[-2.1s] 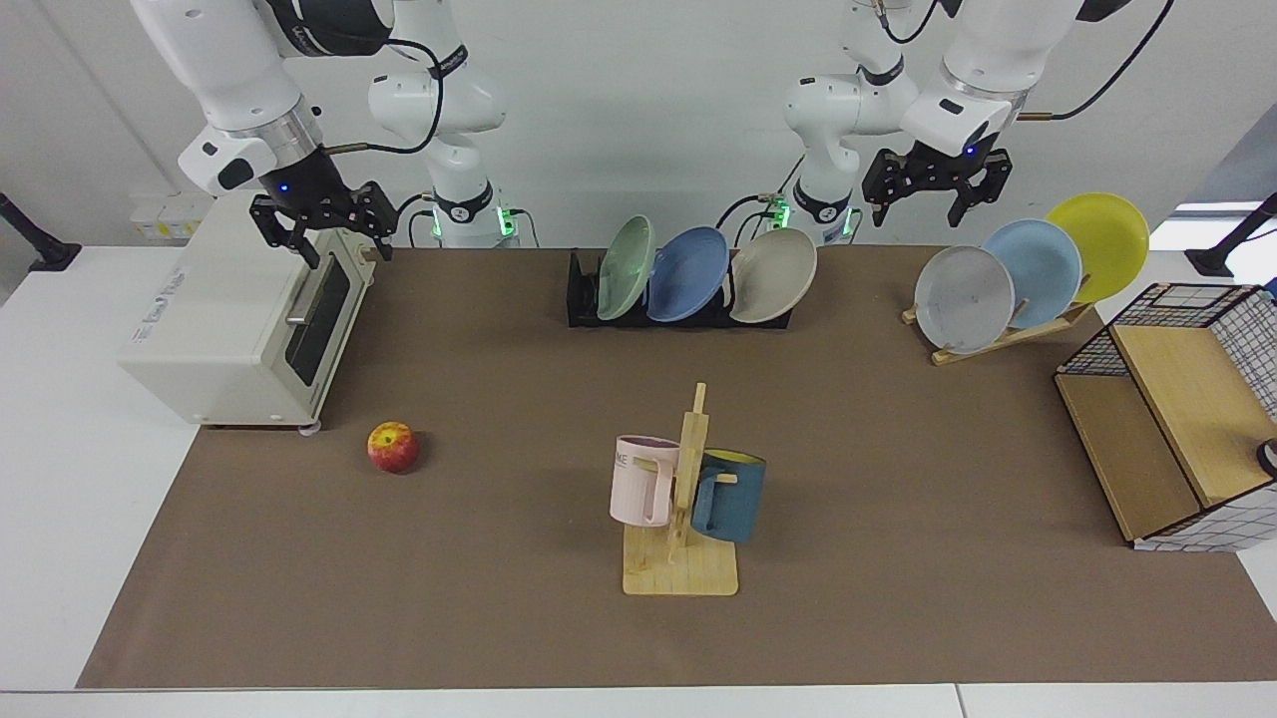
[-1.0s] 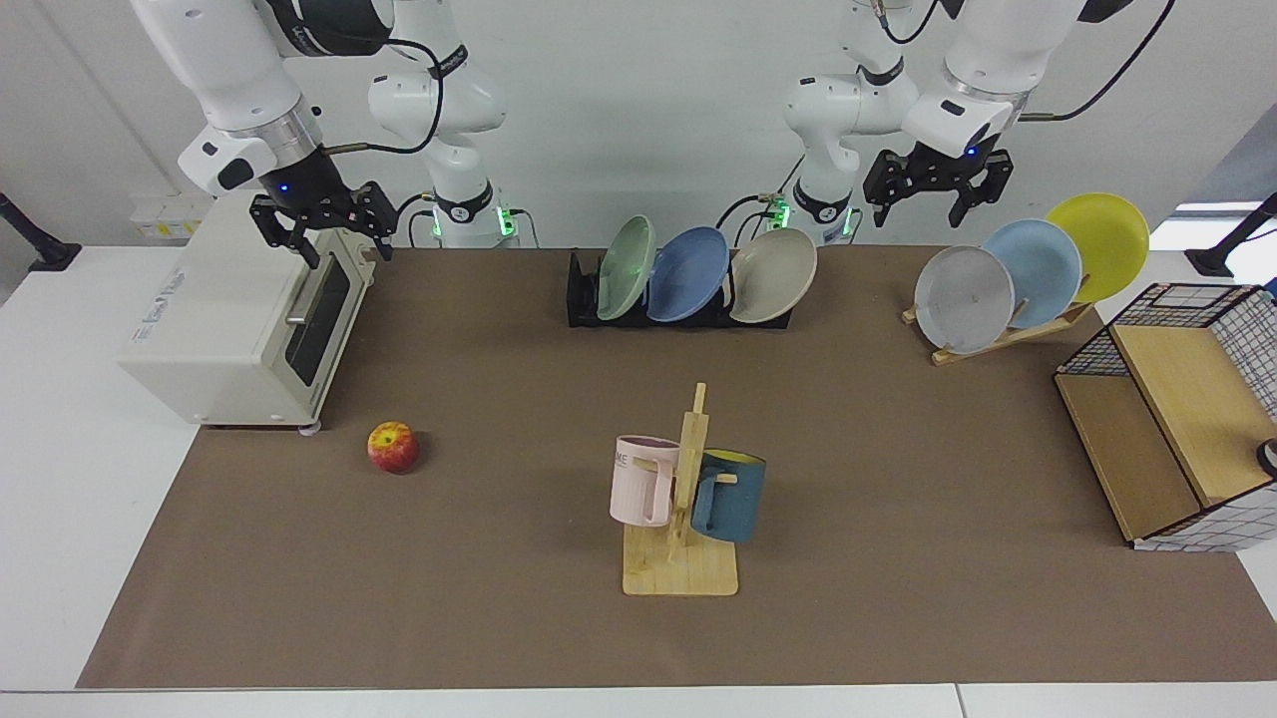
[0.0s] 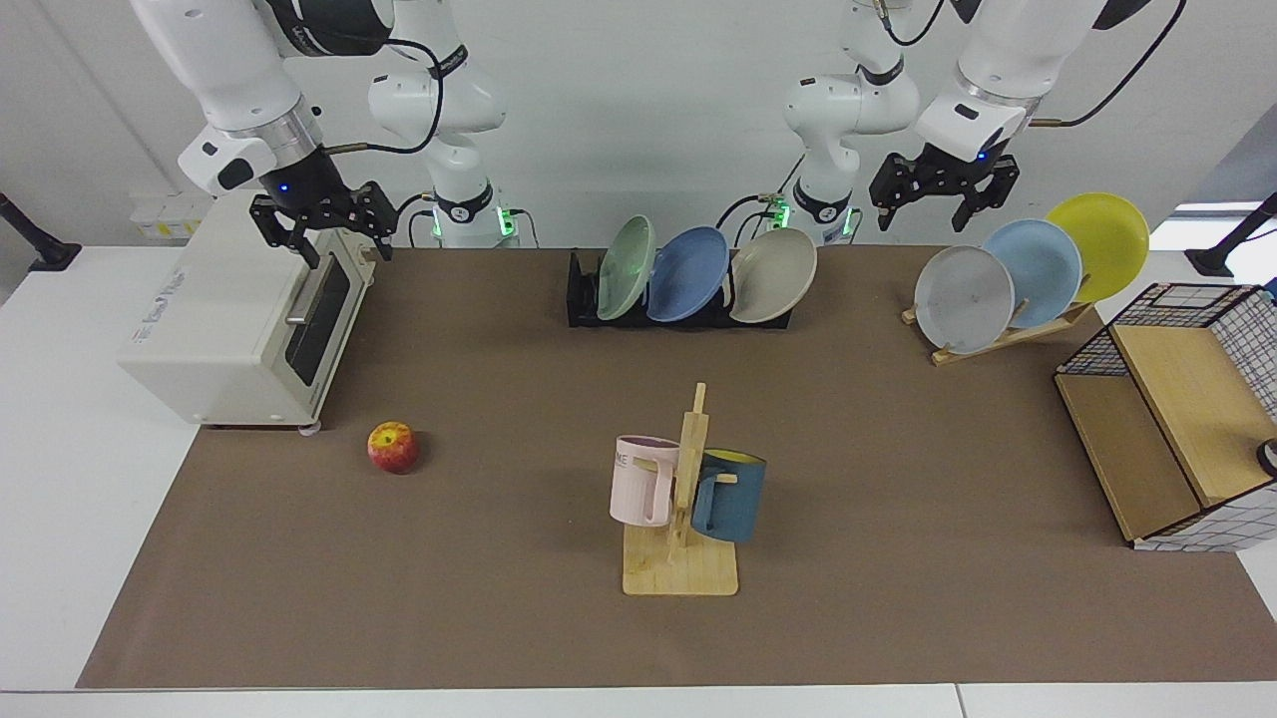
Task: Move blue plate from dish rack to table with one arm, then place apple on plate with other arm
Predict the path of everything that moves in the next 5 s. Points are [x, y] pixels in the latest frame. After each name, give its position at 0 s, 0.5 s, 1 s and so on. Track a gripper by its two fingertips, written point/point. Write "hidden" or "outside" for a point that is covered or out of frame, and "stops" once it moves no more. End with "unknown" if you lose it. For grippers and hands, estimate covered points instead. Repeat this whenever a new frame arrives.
blue plate: [686, 273] [686, 273] [686, 273] [686, 273] [686, 273] [686, 273] [683, 269] [702, 268] [736, 311] [731, 364] [702, 390]
robot's left gripper: [884, 227]/[953, 228] [874, 227]/[942, 230] [759, 237]/[818, 252] [714, 250]/[764, 266] [690, 252]/[736, 268] [701, 259]/[724, 266] [710, 260]/[717, 262] [732, 256]/[739, 258] [790, 295]/[797, 296] [767, 359]/[773, 360] [741, 389]/[746, 391]
robot's right gripper: [320, 265]/[388, 258] [308, 265]/[376, 259] [292, 275]/[364, 272] [329, 355]/[398, 349] [360, 428]/[422, 421] [360, 446]/[419, 440] [366, 451]/[423, 445] [368, 456]/[424, 452] [369, 457]/[423, 453] [372, 464]/[415, 459] [358, 441]/[408, 434]

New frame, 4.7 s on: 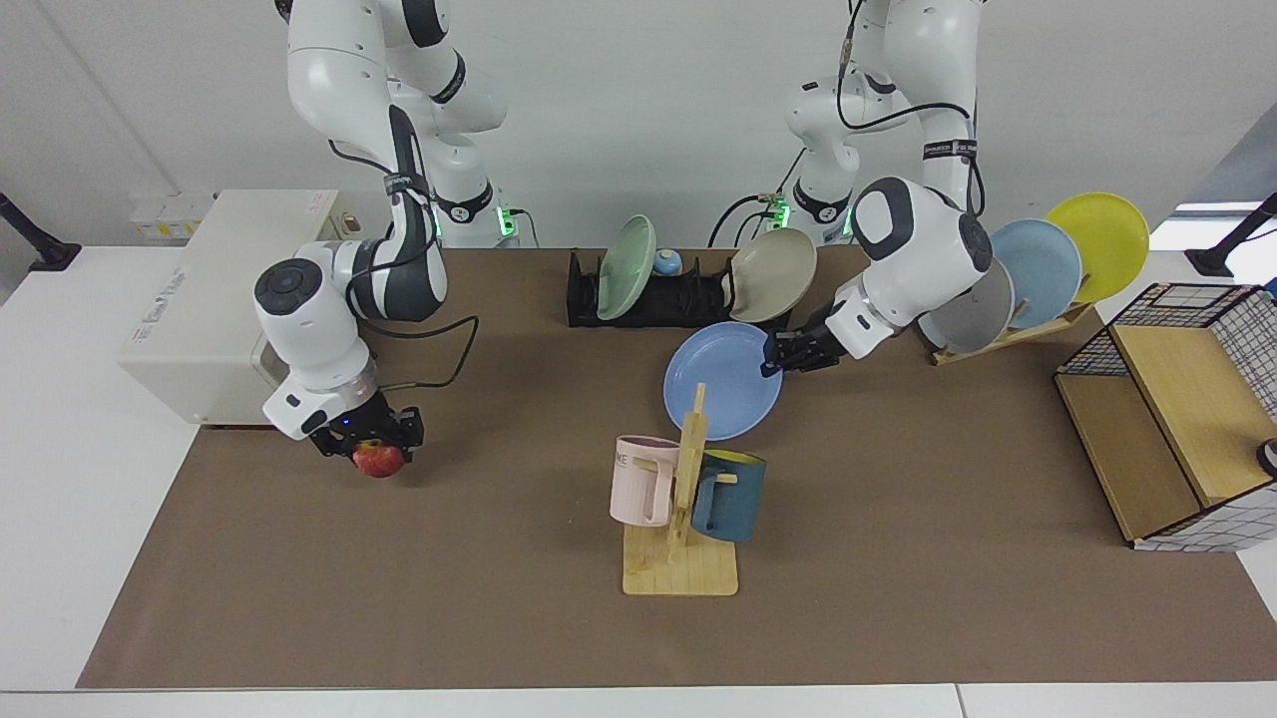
blue plate: [722, 381] [692, 394] [679, 398] stops
red apple: [379, 453] [389, 411] [494, 383] [602, 350] [662, 353] [675, 369] [678, 380] stops
robot's left gripper: [762, 373]/[767, 375] [733, 390]/[740, 393] [713, 379]/[751, 391] [797, 317]/[858, 326] [862, 273]/[933, 279] [883, 246]/[956, 251] [893, 246]/[966, 251] [903, 239]/[977, 242] stops
robot's right gripper: [364, 465]/[409, 460] [367, 425]/[418, 416] [472, 398]/[520, 391] [580, 362]/[623, 354] [645, 363]/[683, 352] [657, 383]/[693, 372] [661, 394]/[697, 382] [658, 398]/[701, 385] [578, 380]/[638, 369] [442, 355]/[507, 342] [299, 308]/[371, 297]

